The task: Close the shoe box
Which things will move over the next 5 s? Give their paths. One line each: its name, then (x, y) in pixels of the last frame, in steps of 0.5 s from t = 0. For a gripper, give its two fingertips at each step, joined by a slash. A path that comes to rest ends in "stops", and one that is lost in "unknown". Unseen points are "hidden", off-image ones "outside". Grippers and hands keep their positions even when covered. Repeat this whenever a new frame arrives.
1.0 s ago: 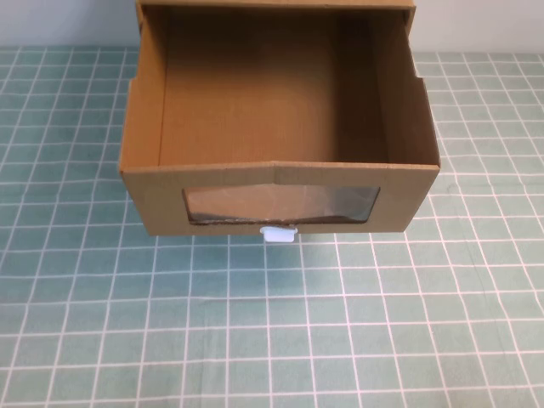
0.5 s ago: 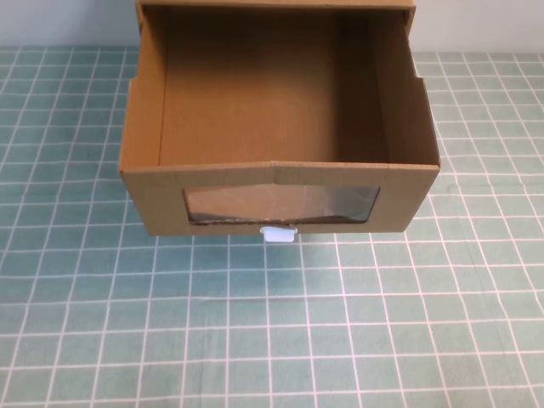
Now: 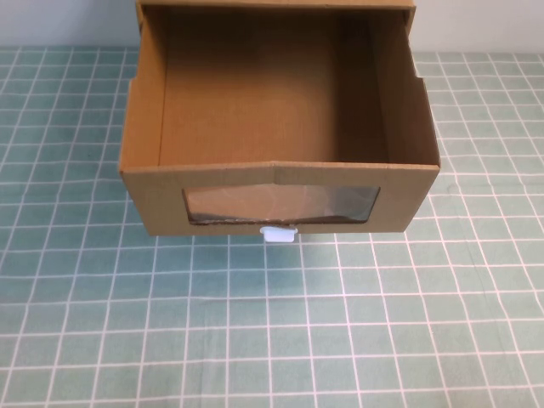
brown cardboard shoe box drawer: (279, 121) (279, 121) (279, 121) (279, 121) (279, 121) (279, 121) (279, 121) (279, 121) (278, 116) (276, 108) (275, 94)
right gripper: outside outside outside outside outside outside outside (525, 303)/(525, 287) (452, 267)/(451, 251) (331, 205)/(328, 190) (260, 131)/(257, 116)

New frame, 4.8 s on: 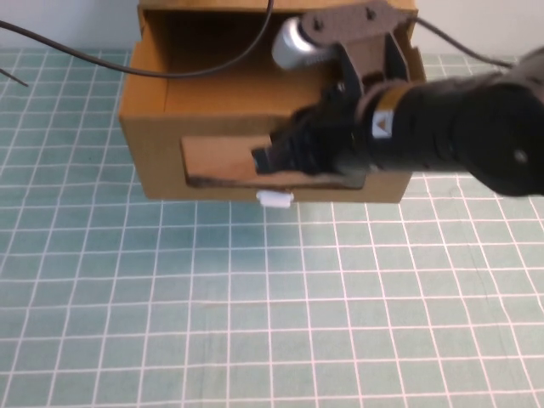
brown cardboard shoe box drawer: (275, 104) (275, 80) (274, 65) (273, 58) stops
left gripper: outside (167, 1)/(176, 2) (167, 0)/(176, 1) outside outside outside outside (5, 347)/(19, 352) stops
right gripper: (258, 168)/(254, 153) (264, 76)/(262, 59) (258, 41)/(256, 26) outside outside outside outside (541, 335)/(542, 326) (541, 335)/(542, 326) outside outside

